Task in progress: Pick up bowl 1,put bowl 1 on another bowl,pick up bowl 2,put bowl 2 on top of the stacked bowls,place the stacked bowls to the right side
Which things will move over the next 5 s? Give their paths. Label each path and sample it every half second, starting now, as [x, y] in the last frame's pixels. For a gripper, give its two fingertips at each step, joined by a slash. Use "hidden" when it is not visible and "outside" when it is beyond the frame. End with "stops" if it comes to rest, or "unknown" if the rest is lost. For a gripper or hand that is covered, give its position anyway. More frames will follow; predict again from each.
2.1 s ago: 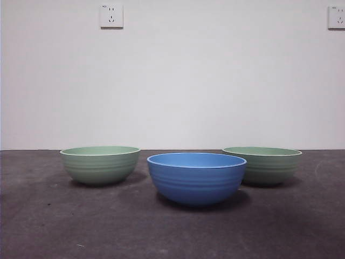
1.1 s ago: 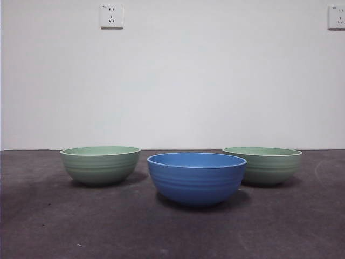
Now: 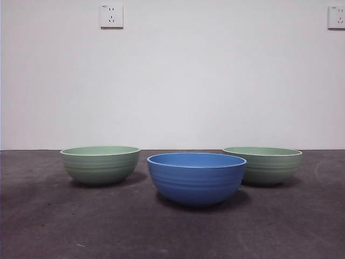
green bowl: [262, 166] [262, 166] [262, 166] [262, 166] [263, 166] [263, 159] [241, 109] [207, 151] [198, 162] [196, 166] [196, 166]
left gripper: outside outside outside outside outside outside outside outside outside [12, 72]/[44, 59] [41, 140]/[82, 131]
right gripper: outside outside [289, 65]/[342, 94] [278, 119]/[328, 139] [286, 154]/[306, 162] [292, 155]/[298, 156] [272, 103]/[278, 106] [239, 142]/[245, 143] [228, 115]/[241, 120] [224, 76]/[246, 85] outside

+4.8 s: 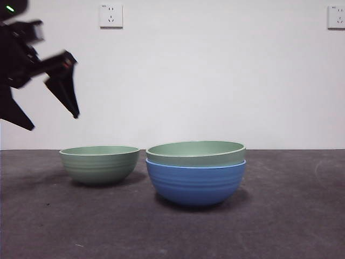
green bowl: [196, 166] [196, 166] [196, 166] [196, 166] [196, 166] [198, 166] [196, 166] [196, 166] [196, 166] [195, 167] [199, 155]
green bowl: [100, 165] [100, 165] [108, 140] [141, 95] [188, 114] [199, 150] [196, 155] [196, 155] [196, 155] [195, 153] [199, 141]
blue bowl: [196, 179] [196, 179] [196, 179] [196, 179] [196, 179] [198, 179] [196, 179] [196, 179] [196, 179] [195, 181] [198, 169]
left gripper: [33, 129]/[77, 117] [54, 158]/[89, 153] [69, 133]/[85, 131] [104, 91]/[110, 89] [151, 103]/[157, 103] [162, 134]/[171, 134] [158, 120]/[176, 117] [142, 35]/[161, 25] outside outside outside
right gripper: outside outside outside outside outside outside outside [240, 59]/[294, 87] [213, 154]/[260, 173] [227, 161]/[245, 169] [231, 148]/[247, 155]

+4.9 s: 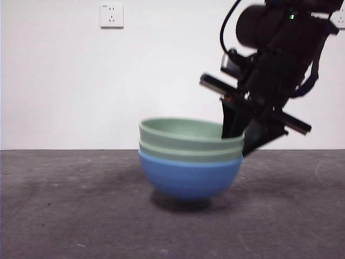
green bowl: [191, 159] [253, 131] [274, 157] stops
green bowl: [191, 144] [253, 119] [274, 145] [273, 148] stops
blue bowl: [190, 173] [252, 142] [273, 168] stops
right gripper: [224, 151]/[241, 158] [279, 127]/[294, 135] [301, 154]/[315, 161] [298, 151]/[318, 165] [315, 88]/[341, 98] outside outside outside outside outside outside

